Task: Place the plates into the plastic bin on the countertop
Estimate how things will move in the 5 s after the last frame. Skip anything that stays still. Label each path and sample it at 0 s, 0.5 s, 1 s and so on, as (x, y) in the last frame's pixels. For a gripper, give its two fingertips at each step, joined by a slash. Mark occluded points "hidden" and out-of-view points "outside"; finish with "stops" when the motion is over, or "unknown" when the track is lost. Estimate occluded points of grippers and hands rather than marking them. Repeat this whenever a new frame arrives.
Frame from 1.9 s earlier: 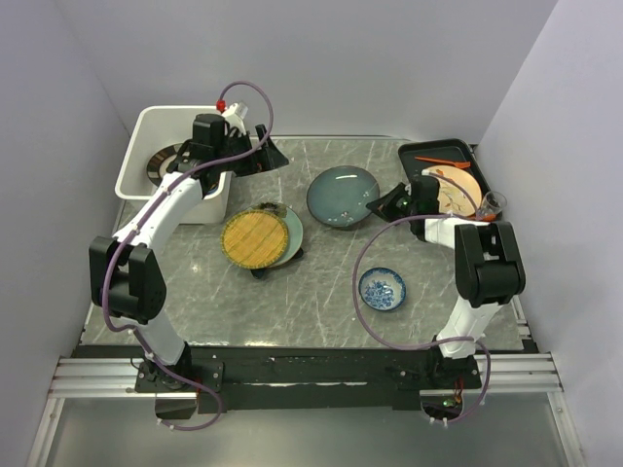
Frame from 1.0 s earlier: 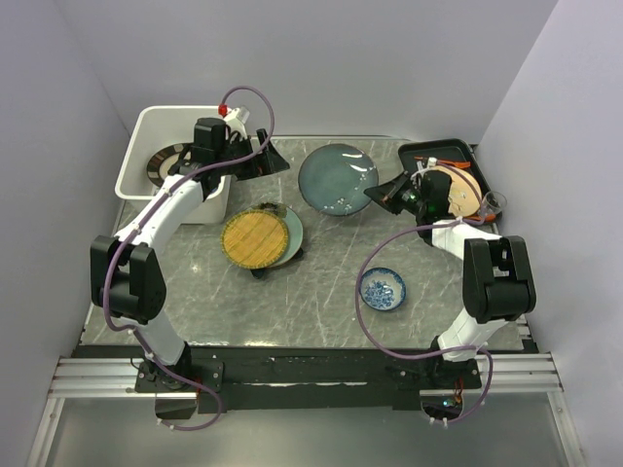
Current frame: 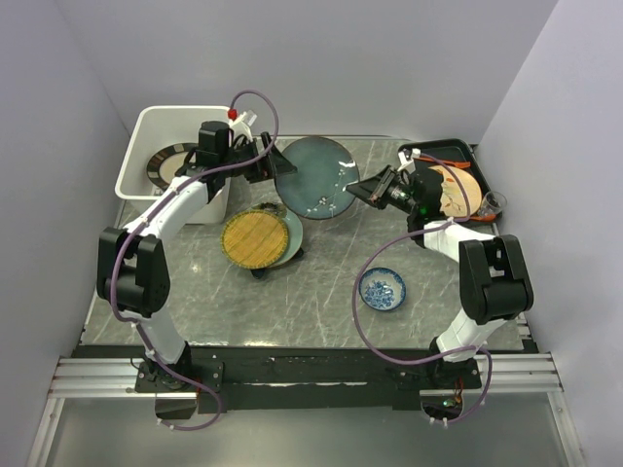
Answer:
dark teal plate: (316, 177) (314, 178) (312, 181) (310, 185) (296, 183) (267, 167) (235, 153) (205, 144) (185, 143) (179, 149) (181, 160)
robot's left gripper: (280, 174)/(297, 169) (291, 178)/(292, 177) (290, 180)/(290, 180) (289, 184)/(289, 183) (275, 183)/(276, 183) (243, 167)/(244, 166) (212, 158)/(212, 157) (184, 151)/(184, 150) (164, 152)/(165, 151) (160, 158)/(160, 158) (167, 174)/(167, 174)
robot's right gripper: (347, 186)/(347, 186) (344, 187)/(344, 187) (339, 179)/(345, 188) (340, 180)/(352, 191) (345, 179)/(358, 191) (345, 179)/(358, 191) (345, 181)/(359, 193) (346, 182)/(360, 194) stops

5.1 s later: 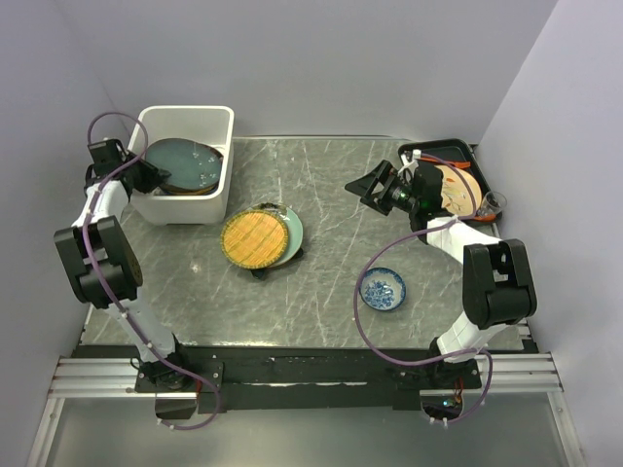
robot's left gripper: (168, 174)/(168, 173) (168, 173)/(169, 171) (166, 177)/(172, 165) (157, 176)/(169, 155) (149, 180)/(165, 156) (129, 149)/(148, 124) (160, 146)/(180, 127) (206, 160)/(227, 147) (221, 169)/(241, 157) stops
robot's right gripper: (347, 186)/(361, 198) (345, 191)/(358, 204) (343, 191)/(356, 204) (340, 189)/(352, 201) (327, 189)/(341, 199) (315, 191)/(329, 200) (302, 196)/(317, 203) (290, 209)/(304, 214) (282, 220)/(295, 224) (282, 228)/(294, 231) (282, 239)/(292, 240)

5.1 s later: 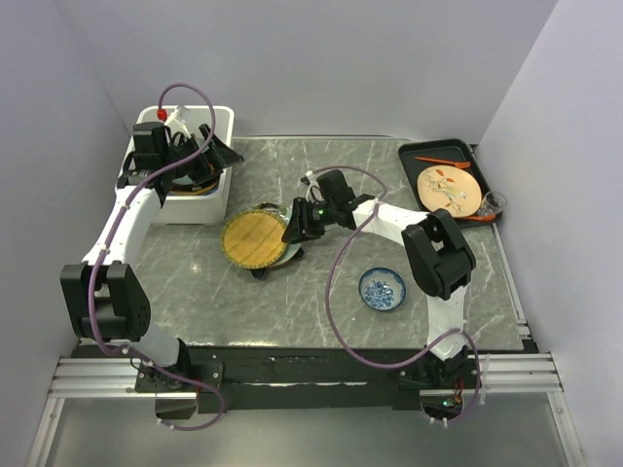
yellow woven plate: (255, 238) (253, 239) (254, 239) (254, 239) (254, 241) (256, 240) (268, 226) (279, 206) (282, 196) stops
robot's left gripper: (223, 170)/(242, 158) (222, 171)/(242, 160) (222, 173)/(242, 161) (222, 172)/(242, 161) (221, 172)/(242, 161) (221, 172)/(241, 161) (221, 175)/(242, 164) (223, 180)/(243, 168) (226, 180)/(245, 169) (239, 188)/(253, 178) (261, 195)/(274, 187)
robot's right gripper: (282, 240)/(290, 241) (285, 240)/(286, 240) (284, 238)/(290, 239) (282, 238)/(289, 239) (281, 244)/(286, 245) (283, 242)/(285, 242) (297, 224)/(298, 225) (313, 206)/(313, 207) (312, 202)/(313, 203) stops

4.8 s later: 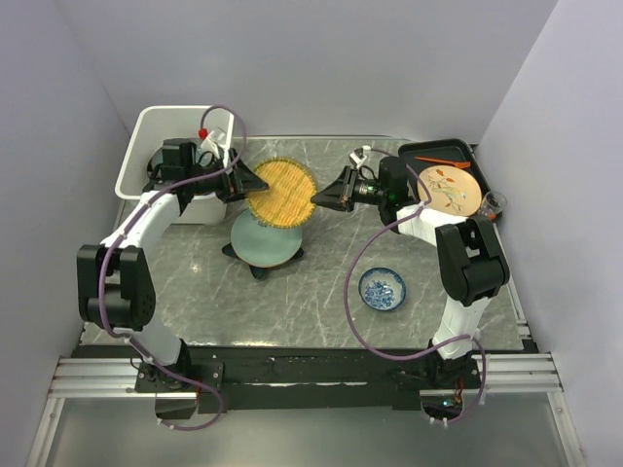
yellow woven plate: (282, 193) (278, 196) (276, 199) (273, 205) (266, 207) (247, 192) (226, 173) (206, 155) (193, 151) (181, 147) (185, 156)
robot's left gripper: (254, 194)/(268, 186) (265, 190)/(271, 187) (263, 193)/(267, 191) (261, 198)/(265, 196) (253, 202)/(257, 200) (238, 192)/(242, 190) (213, 171)/(217, 168) (189, 154)/(192, 150) (172, 147)/(175, 142) (165, 151)/(167, 146) (170, 160)/(172, 155)
robot's right gripper: (311, 199)/(311, 200) (308, 201)/(309, 202) (304, 203)/(305, 206) (303, 204)/(304, 210) (303, 212)/(306, 218) (304, 216)/(308, 222) (303, 214)/(312, 223) stops

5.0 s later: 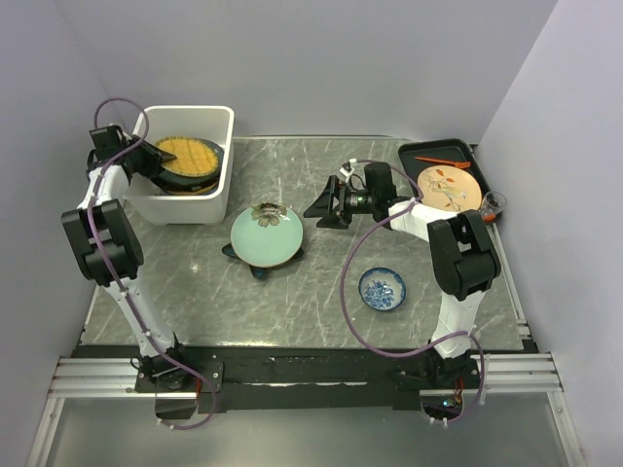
mint green flower plate: (267, 234) (267, 234) (267, 234) (267, 234) (267, 234) (267, 234) (267, 234) (266, 233) (269, 233) (275, 228) (278, 219)
robot's left gripper: (172, 161)/(174, 156) (175, 170)/(182, 158) (160, 168)/(175, 147) (146, 148)/(165, 125) (174, 156)/(194, 137) (206, 166)/(227, 151) (218, 171)/(240, 158) (221, 174)/(242, 161) (224, 178)/(245, 167) (229, 181)/(249, 170) (232, 180)/(252, 170)
robot's right gripper: (304, 214)/(316, 224) (304, 214)/(316, 224) (304, 215)/(316, 224) (301, 217)/(315, 225) (296, 228)/(311, 234) (292, 231)/(302, 236) (294, 236)/(297, 237) (295, 236)/(295, 236) (297, 233)/(297, 233) (304, 228)/(305, 228) (307, 218)/(308, 218)

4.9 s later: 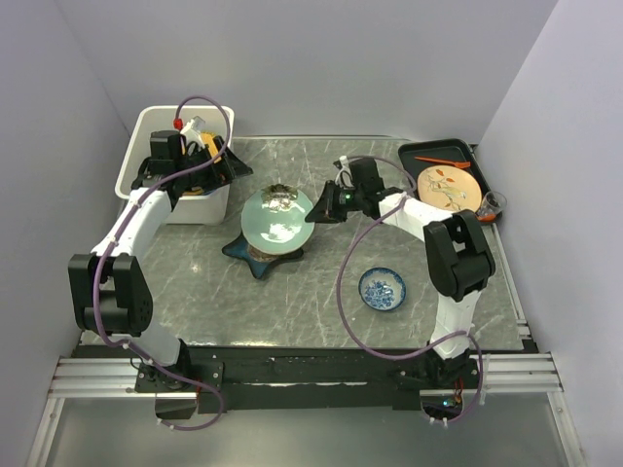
mint green flower plate: (277, 220) (285, 210) (293, 200) (297, 193) (299, 192) (301, 195) (295, 196) (289, 189) (266, 174) (236, 148) (208, 132)
robot's left gripper: (231, 180)/(251, 170) (236, 179)/(254, 170) (250, 189)/(267, 181) (266, 197)/(279, 192) (278, 194)/(279, 194) (279, 196)/(279, 196) (276, 197)/(276, 196) (269, 191)/(269, 191) (247, 178)/(247, 178) (216, 155)/(216, 154) (193, 144)/(193, 144)
robot's right gripper: (307, 219)/(308, 220) (314, 215)/(315, 216) (324, 207)/(325, 207) (326, 197)/(326, 197) (328, 200)/(328, 201) (321, 193)/(332, 203) (323, 195)/(337, 205) stops

